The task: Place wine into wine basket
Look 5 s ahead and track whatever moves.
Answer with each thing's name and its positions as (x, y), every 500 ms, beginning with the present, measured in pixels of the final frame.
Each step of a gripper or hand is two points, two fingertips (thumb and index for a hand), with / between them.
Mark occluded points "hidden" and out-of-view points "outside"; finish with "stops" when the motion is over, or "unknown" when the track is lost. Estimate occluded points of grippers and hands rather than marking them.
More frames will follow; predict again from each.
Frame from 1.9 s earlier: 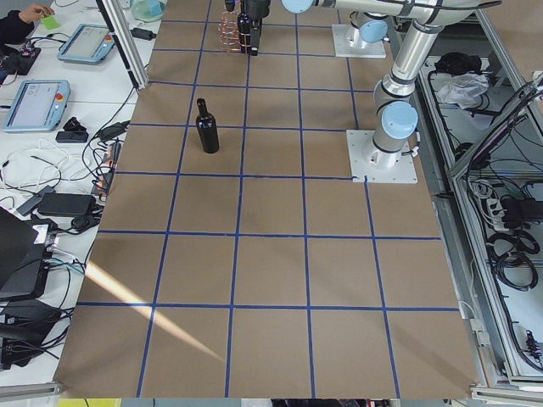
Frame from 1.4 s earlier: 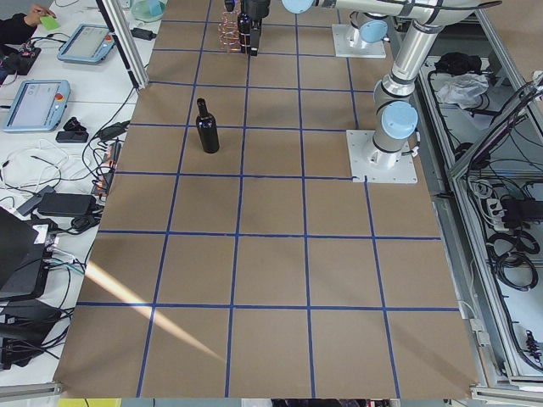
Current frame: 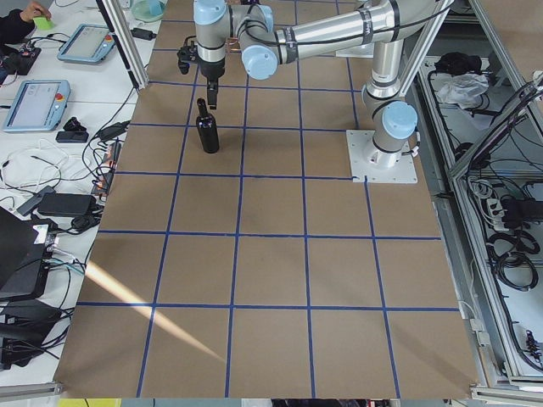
dark wine bottle: (207, 130) (207, 130) (207, 130) (215, 123) (232, 109) (246, 100) (260, 91) (270, 86) stops
green cup: (43, 23) (46, 18) (48, 14) (50, 14) (52, 19) (52, 17) (53, 14) (53, 14) (53, 18) stops
human hand: (40, 15)/(48, 17) (40, 13)/(45, 12) (39, 11)/(42, 7) (40, 13)/(42, 7) (41, 19)/(45, 13) stops
robot's left gripper: (212, 114)/(215, 95) (205, 118)/(209, 99) (206, 116)/(210, 103) (211, 109)/(213, 103) (237, 90)/(237, 83) (273, 76)/(272, 70) (278, 69)/(276, 63) (275, 68)/(274, 63) (276, 69)/(273, 60) (273, 57)/(269, 41) (270, 46)/(268, 30)

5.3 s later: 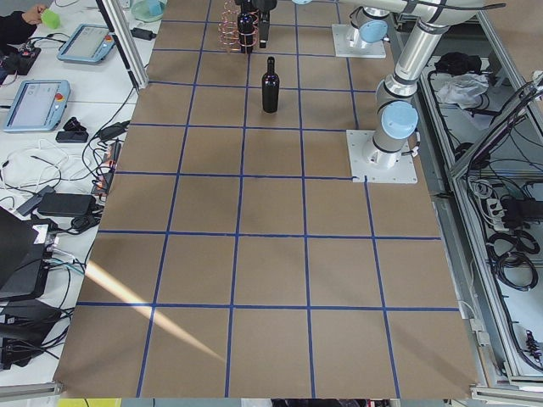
dark wine bottle: (271, 88) (271, 88) (271, 88) (271, 88) (271, 88) (271, 88) (271, 88) (271, 88) (271, 88) (271, 86) (272, 66)
robot's left gripper: (265, 48)/(265, 32) (259, 54)/(261, 37) (259, 54)/(261, 37) (259, 54)/(261, 36) (259, 53)/(260, 36) (255, 54)/(256, 36) stops
robot's right gripper: outside outside outside (268, 31)/(272, 17) (271, 55)/(276, 41) (268, 61)/(274, 48) (266, 67)/(271, 53) (266, 68)/(270, 59) (268, 69)/(270, 63) (269, 70)/(271, 65) (269, 61)/(271, 56)

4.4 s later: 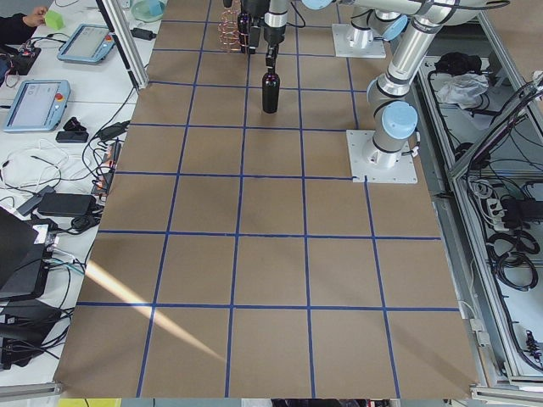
dark wine bottle: (271, 88) (271, 69) (272, 49) (277, 17) hidden hidden hidden hidden hidden hidden hidden
robot's left gripper: (252, 55)/(252, 35) (253, 55)/(253, 35) (253, 55)/(253, 35) (255, 56)/(255, 36) (267, 54)/(269, 37) (261, 56)/(261, 37) (259, 62)/(256, 43) (261, 71)/(260, 52) (255, 71)/(257, 54) (255, 66)/(257, 49) (255, 63)/(254, 45)
robot's right gripper: (269, 70)/(271, 65) (269, 63)/(271, 58) (270, 28)/(272, 23) outside outside outside outside outside outside outside outside

